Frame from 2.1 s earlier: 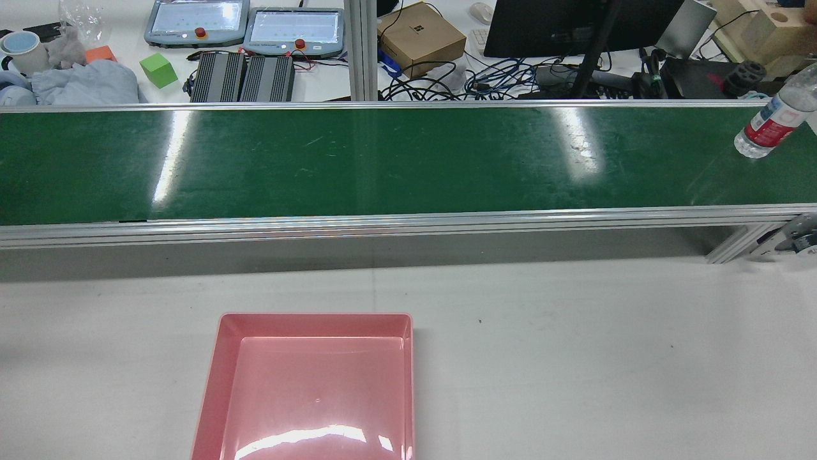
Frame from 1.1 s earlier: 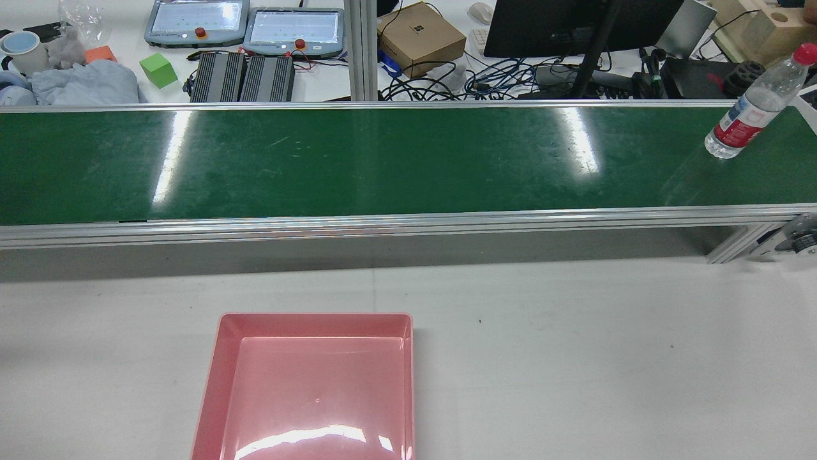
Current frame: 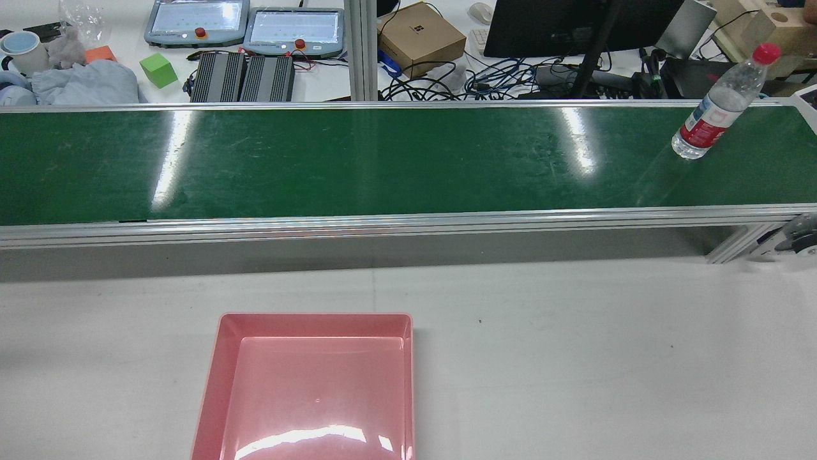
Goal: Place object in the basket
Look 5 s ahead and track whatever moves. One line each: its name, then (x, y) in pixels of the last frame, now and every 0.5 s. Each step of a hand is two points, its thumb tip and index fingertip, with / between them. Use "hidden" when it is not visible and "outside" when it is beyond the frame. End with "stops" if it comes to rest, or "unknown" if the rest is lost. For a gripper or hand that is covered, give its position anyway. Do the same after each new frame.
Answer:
clear water bottle with red cap and label: (723, 103) (705, 103) (689, 103) (672, 103) (654, 103) (637, 102) (620, 102) (602, 102) (584, 102) (566, 102) (548, 102)

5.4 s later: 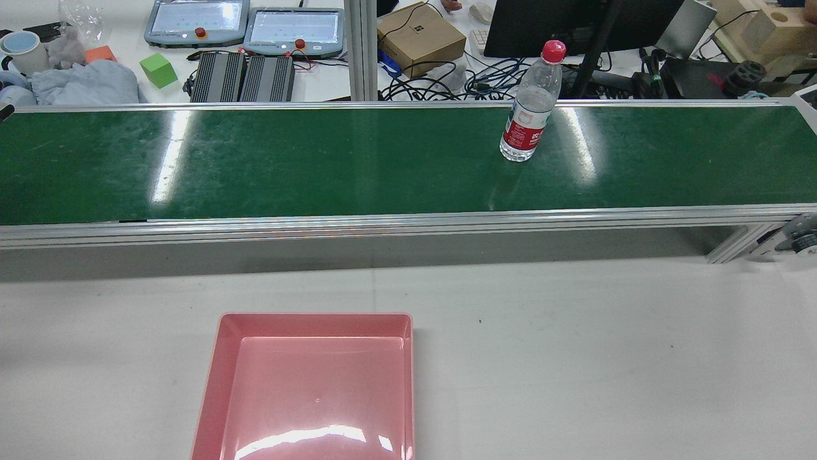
clear water bottle with red cap and label: (532, 102) (513, 102) (494, 102) (475, 102) (457, 102) (438, 102) (419, 102) (399, 102) (379, 102) (360, 102) (338, 103)
five-fingered robot hand: outside outside (0, 164)/(10, 51) (0, 169)/(33, 55) (2, 172)/(55, 54) (37, 168)/(86, 52) (77, 165)/(119, 53) (134, 137)/(156, 35) (196, 119)/(200, 34) (204, 124)/(212, 34) (212, 139)/(231, 40)

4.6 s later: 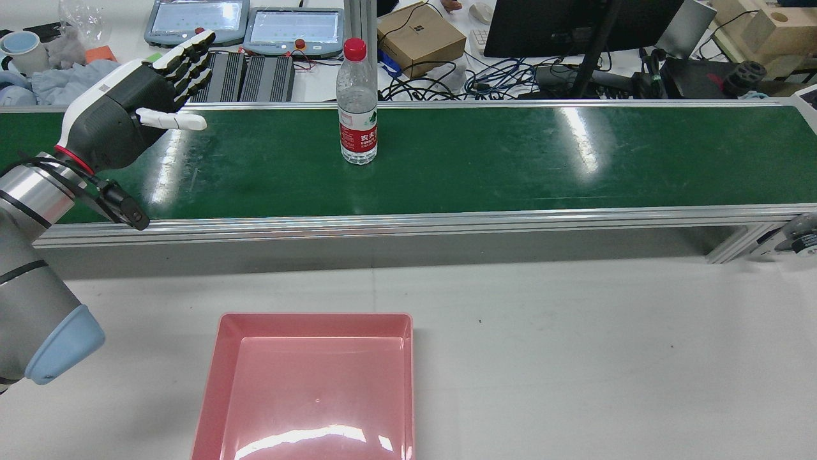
clear water bottle with red cap and label: (357, 102) (335, 103) (315, 103) (294, 103) (273, 103) (249, 104) (218, 101) (250, 129) (276, 189) (289, 253) (326, 319)
five-fingered robot hand: (204, 125)/(213, 34) (214, 139)/(234, 40) (240, 138)/(255, 44) (252, 135)/(266, 46) (266, 124)/(277, 40) (276, 106)/(277, 65) (239, 89)/(250, 45) (270, 120)/(287, 68) (296, 184)/(319, 126) (308, 244)/(334, 183) (322, 255)/(342, 186)

